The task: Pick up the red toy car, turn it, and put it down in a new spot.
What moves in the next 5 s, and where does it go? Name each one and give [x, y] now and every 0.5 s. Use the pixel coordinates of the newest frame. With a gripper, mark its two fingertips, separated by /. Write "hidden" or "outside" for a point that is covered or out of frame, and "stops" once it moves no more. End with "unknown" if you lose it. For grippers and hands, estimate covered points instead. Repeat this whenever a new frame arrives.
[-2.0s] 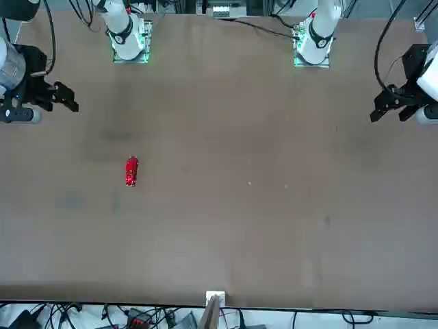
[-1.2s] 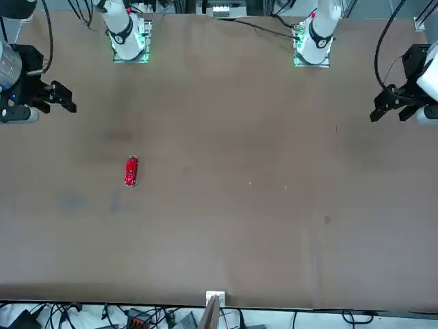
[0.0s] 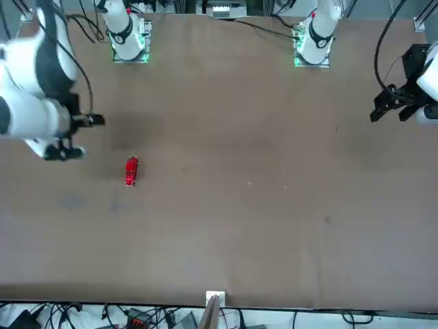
red toy car: [131, 171] [131, 171] [131, 171] [131, 171] [131, 171] [131, 171] [131, 172] [129, 172] [105, 166] [61, 153] [30, 171]
left gripper: [104, 124]/[78, 126] [125, 154]/[103, 156] [132, 173]/[114, 172] [135, 172]/[117, 171] [138, 171]/[120, 171] [140, 171]/[123, 170] [138, 172]/[124, 171] [136, 172]/[123, 171] [111, 167]/[98, 164] [66, 158]/[54, 149] [31, 181]/[28, 164]

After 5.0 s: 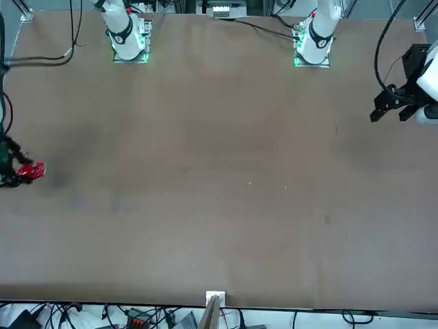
red toy car: [30, 171] [11, 186] [14, 186] [16, 186] [17, 187] stops
left gripper: [31, 181]/[28, 164] [10, 195]/[12, 178] [12, 194]/[16, 179] [14, 194]/[18, 179] [15, 195]/[18, 181] [16, 196]/[19, 182] [13, 198]/[20, 180] [9, 200]/[16, 178] [6, 201]/[14, 178] outside [50, 138]/[45, 134]

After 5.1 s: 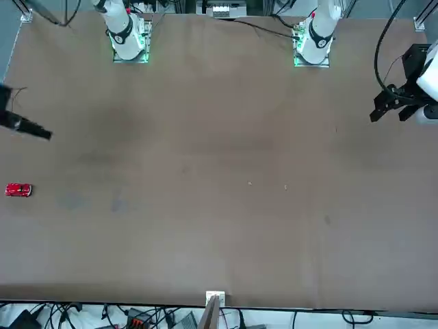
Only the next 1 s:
left gripper: [50, 138]/[45, 134] [79, 121]/[53, 121] [66, 115]/[38, 117]

